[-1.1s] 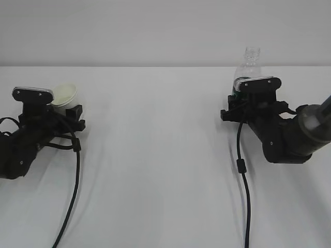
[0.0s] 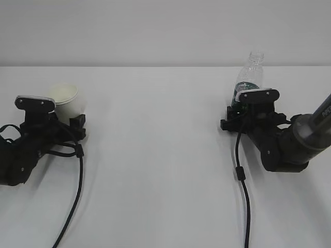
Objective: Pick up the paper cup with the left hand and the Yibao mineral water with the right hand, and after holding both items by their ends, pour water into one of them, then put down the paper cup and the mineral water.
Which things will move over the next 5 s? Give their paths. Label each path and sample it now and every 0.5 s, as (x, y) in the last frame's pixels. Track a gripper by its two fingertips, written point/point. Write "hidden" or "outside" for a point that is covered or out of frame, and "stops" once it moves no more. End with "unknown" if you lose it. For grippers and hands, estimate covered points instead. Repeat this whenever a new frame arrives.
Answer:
robot's left gripper: (61, 116)/(83, 119) (53, 113)/(76, 116) (40, 112)/(65, 115) (19, 96)/(47, 100) outside/(14, 66) outside outside outside outside outside outside
robot's right gripper: (230, 112)/(252, 109) (237, 103)/(261, 100) (247, 101)/(273, 97) (266, 82)/(297, 74) (300, 53)/outside outside outside outside outside stops

